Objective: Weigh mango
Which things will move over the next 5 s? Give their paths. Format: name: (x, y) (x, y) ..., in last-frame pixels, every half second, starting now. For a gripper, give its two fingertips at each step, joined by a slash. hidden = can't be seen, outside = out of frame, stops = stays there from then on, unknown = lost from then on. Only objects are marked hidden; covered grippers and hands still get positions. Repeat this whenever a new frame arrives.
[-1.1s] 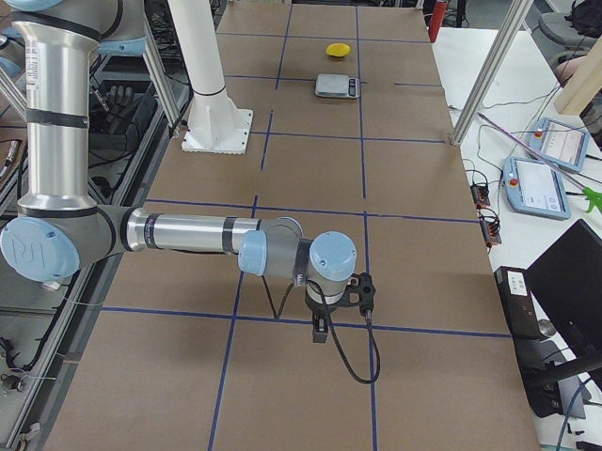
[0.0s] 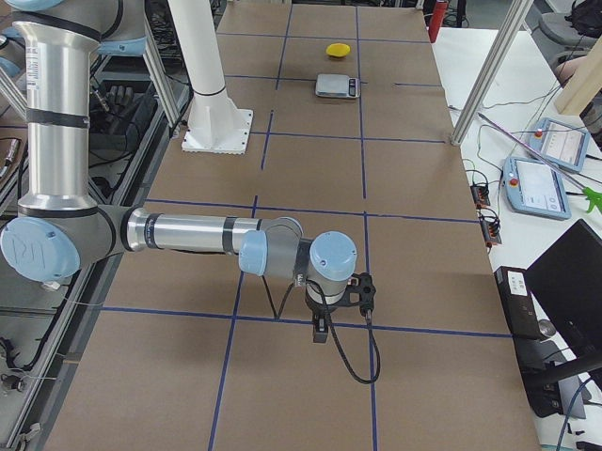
yellow mango: (338, 50) (337, 50) (337, 51) (338, 52) (344, 50) (346, 56) (340, 69) (339, 74) stops
right gripper: outside outside outside (338, 55)/(339, 50) (344, 54)/(345, 49) (346, 60)/(347, 54) (341, 74)/(342, 67) outside outside outside outside

